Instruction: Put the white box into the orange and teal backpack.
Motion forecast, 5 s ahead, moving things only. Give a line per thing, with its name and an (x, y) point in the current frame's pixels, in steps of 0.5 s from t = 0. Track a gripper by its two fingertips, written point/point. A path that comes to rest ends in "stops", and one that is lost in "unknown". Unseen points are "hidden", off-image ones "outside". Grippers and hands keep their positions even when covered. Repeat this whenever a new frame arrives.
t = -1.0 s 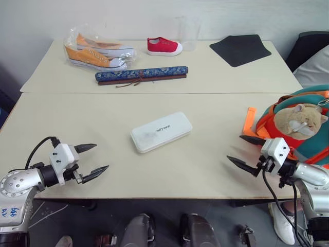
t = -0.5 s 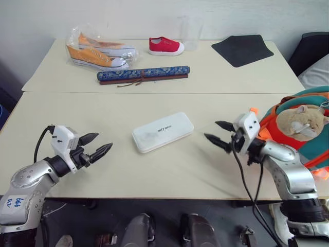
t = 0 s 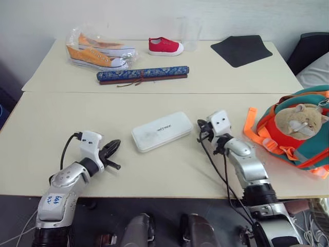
white box: (162, 132) (161, 132) (164, 145) (169, 152) (168, 151) (167, 146) (169, 146) (174, 148) (179, 149) (161, 129) (134, 109)
orange and teal backpack: (301, 129) (301, 129) (301, 129) (301, 129) (301, 129) (301, 129) (301, 129) (301, 129) (301, 129) (298, 119) (224, 108)
plush hamster keychain: (300, 121) (300, 121) (300, 121) (300, 121) (300, 121) (300, 121) (300, 121) (300, 121) (300, 121) (276, 96) (168, 94)
left gripper: (120, 140)/(121, 142) (131, 135)/(131, 137) (129, 144)/(131, 146) (130, 152)/(135, 152) (135, 150)/(142, 144) (154, 150)/(158, 143) (156, 152)/(161, 150) (159, 153)/(163, 154) (162, 153)/(166, 158) (149, 135)/(153, 140) (125, 116)/(130, 120)
right gripper: (198, 120)/(197, 121) (190, 122)/(190, 124) (197, 147)/(197, 149) (204, 160)/(203, 162) (201, 157)/(201, 159) (198, 155)/(197, 157) (211, 161)/(210, 164) (262, 166)/(261, 168) (314, 171)/(312, 173) (268, 123)/(263, 127) (176, 127)/(170, 131)

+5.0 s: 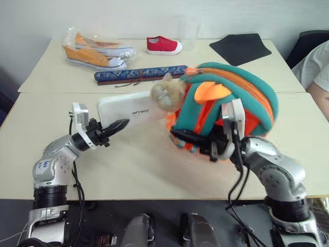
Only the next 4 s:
white box: (134, 109) (142, 105) (161, 107) (180, 108) hidden hidden hidden hidden hidden
orange and teal backpack: (224, 108) (218, 114) (222, 116) (224, 116) (223, 115) (221, 113) (218, 110) (216, 112) (216, 116)
plush hamster keychain: (168, 94) (166, 115) (175, 123) (181, 127) (186, 127) (187, 124) (175, 104) (151, 94) (151, 120)
left gripper: (125, 116)/(130, 120) (134, 114)/(137, 118) (152, 116)/(154, 121) (166, 113)/(166, 124) (156, 108)/(153, 132) (170, 106)/(169, 133) (163, 94)/(166, 109) (137, 87)/(140, 93) (140, 116)/(142, 121)
right gripper: (176, 127)/(170, 131) (187, 140)/(181, 145) (198, 139)/(193, 144) (203, 138)/(198, 143) (202, 137)/(197, 141) (198, 134)/(194, 138) (200, 130)/(196, 134) (209, 130)/(204, 134) (212, 135)/(208, 139)

